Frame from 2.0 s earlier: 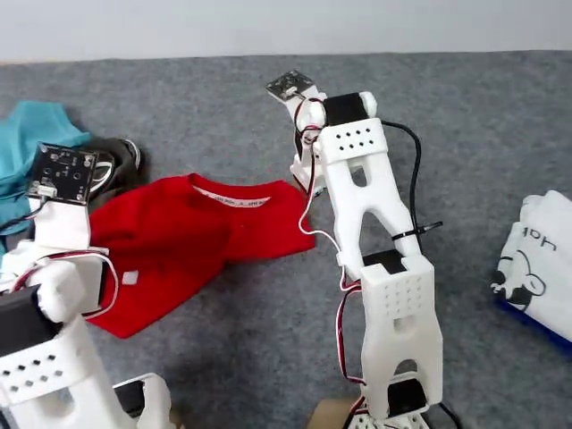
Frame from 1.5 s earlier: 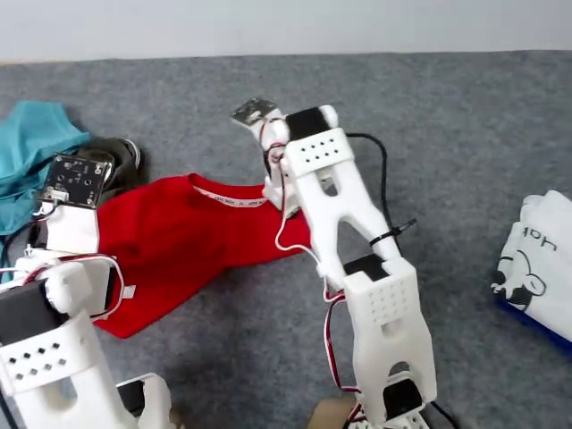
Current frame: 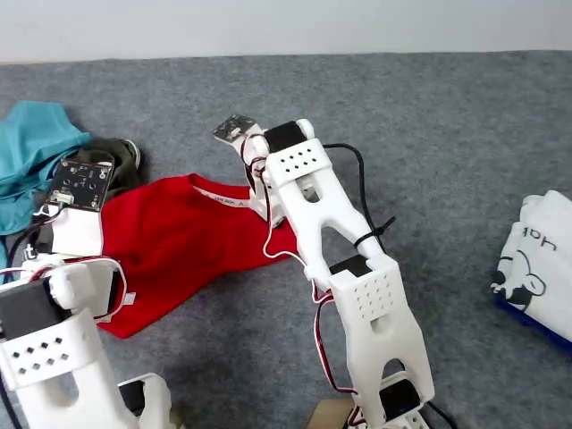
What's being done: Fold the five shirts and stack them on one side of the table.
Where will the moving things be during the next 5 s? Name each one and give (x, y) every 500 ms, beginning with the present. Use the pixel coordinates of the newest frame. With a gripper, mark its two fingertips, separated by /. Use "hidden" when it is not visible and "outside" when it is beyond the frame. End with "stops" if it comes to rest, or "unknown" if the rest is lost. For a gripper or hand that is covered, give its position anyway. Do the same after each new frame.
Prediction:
red T-shirt: (173, 245) (173, 243) (173, 241) (180, 234) (218, 200) (278, 167) (345, 204) (351, 238) (357, 273) (349, 252) (315, 240)
left gripper: (88, 259)/(97, 260) (84, 253)/(93, 254) (81, 248)/(90, 248) (73, 233)/(82, 233) (51, 177)/(63, 176) (73, 122)/(85, 121) (129, 155)/(142, 156) (106, 195)/(124, 194) (82, 234)/(105, 232) (137, 219)/(148, 220) (167, 179)/(177, 181)
right gripper: (272, 220)/(280, 214) (282, 203)/(290, 198) (291, 187)/(300, 181) (313, 159)/(322, 154) (387, 98)/(398, 92) (482, 82)/(495, 77) (559, 107)/(570, 107) outside outside (568, 147)/(570, 143) (481, 102)/(492, 96)

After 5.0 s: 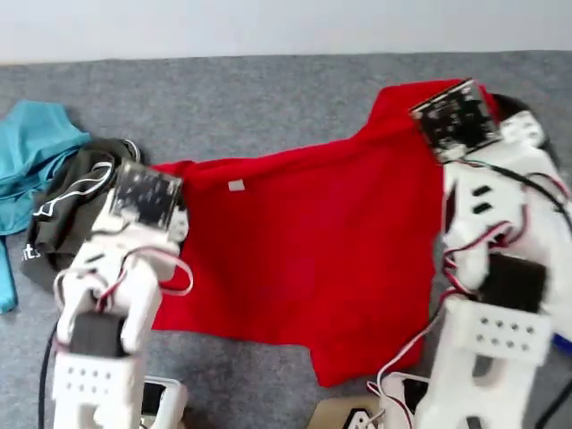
red T-shirt: (315, 240) (307, 216) (297, 193) (288, 190) (290, 174) (291, 184) (291, 195) (292, 205) (292, 220) (291, 227) (291, 228)
left gripper: (167, 179)/(177, 181) (182, 136)/(190, 137) (183, 105)/(191, 107) (184, 110)/(192, 112) (181, 100)/(189, 102) (177, 128)/(185, 130) (171, 153)/(178, 156) (164, 178)/(171, 182) (161, 201)/(168, 205) (161, 204)/(168, 208) (158, 206)/(166, 211)
right gripper: (481, 102)/(492, 96) (447, 68)/(458, 63) (417, 36)/(427, 31) (372, 21)/(381, 16) (366, 15)/(376, 8) (364, 37)/(373, 30) (372, 68)/(381, 62) (381, 99)/(389, 93) (384, 157)/(392, 150) (380, 225)/(388, 220) (378, 259)/(386, 253)

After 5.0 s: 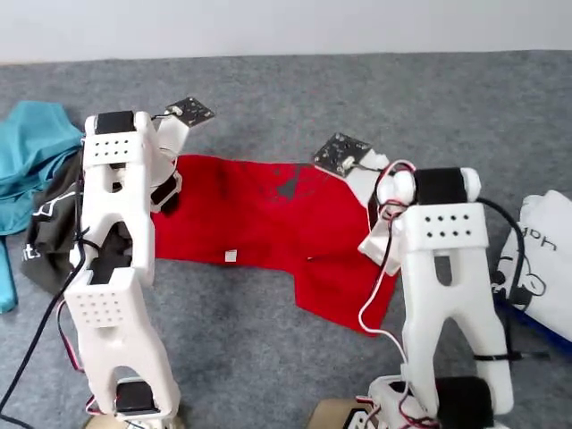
left gripper: (158, 206)/(166, 211) (156, 204)/(167, 212) (174, 206)/(192, 223) (177, 218)/(190, 233) (179, 230)/(188, 242) (178, 239)/(184, 249) (167, 236)/(173, 246) (157, 235)/(163, 244) (151, 238)/(158, 247) (149, 231)/(156, 241) (176, 226)/(182, 235)
right gripper: (378, 259)/(386, 253) (374, 275)/(397, 261) (404, 261)/(427, 245) (441, 260)/(463, 252) (478, 260)/(499, 259) (508, 259)/(527, 265) stops

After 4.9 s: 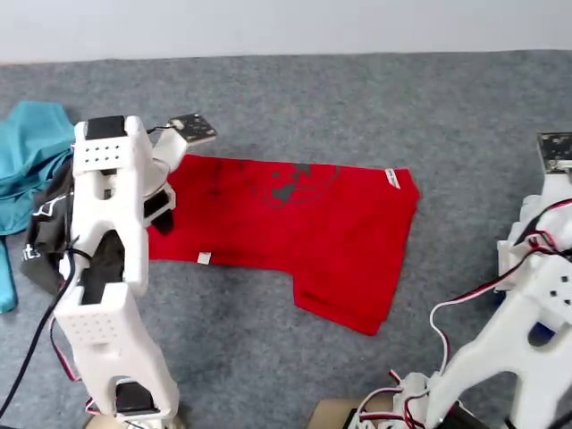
left gripper: (156, 223)/(164, 232) (252, 237)/(256, 248) (288, 269)/(290, 282) (309, 285)/(310, 298) (308, 282)/(310, 293) (311, 285)/(312, 295) (314, 287)/(315, 298) (325, 291)/(325, 309) (337, 295)/(335, 323) stops
right gripper: (508, 259)/(527, 265) (508, 259)/(527, 265) (515, 266)/(535, 271) (520, 270)/(540, 275) stops

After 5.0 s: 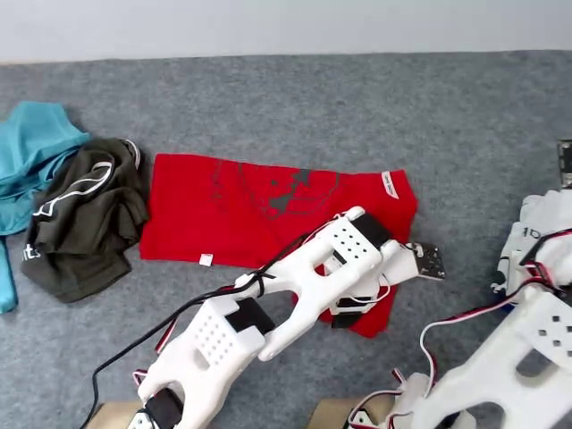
red T-shirt: (286, 230) (285, 228) (281, 222) (278, 215) stops
left gripper: (339, 295)/(335, 326) (341, 301)/(341, 309) (330, 269)/(332, 276) (319, 236)/(323, 244) (307, 216)/(315, 228) (293, 192)/(306, 207) (291, 192)/(302, 205) (281, 219)/(289, 229) (279, 210)/(287, 219) (239, 194)/(251, 201) (170, 191)/(191, 196)

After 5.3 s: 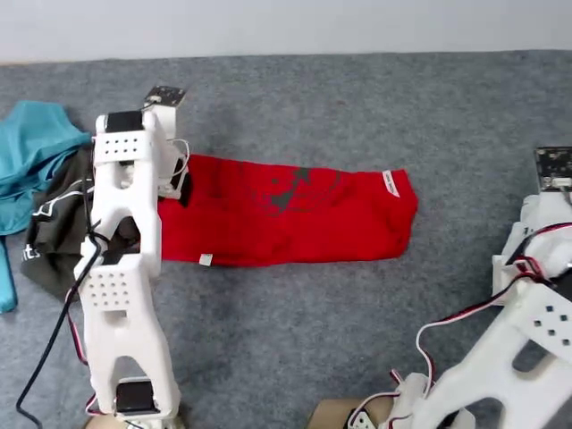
red T-shirt: (276, 213) (276, 213) (276, 213) (276, 212) (275, 212) (302, 211) (333, 211) (337, 208) (339, 209) stops
left gripper: (157, 198)/(185, 205) (151, 196)/(178, 203) (143, 198)/(170, 203) (155, 197)/(172, 202) (166, 197)/(174, 200) (239, 182)/(247, 186) (315, 175)/(322, 181) (339, 168)/(346, 174) (355, 171)/(362, 177) (366, 180)/(374, 186) (375, 188)/(382, 194)

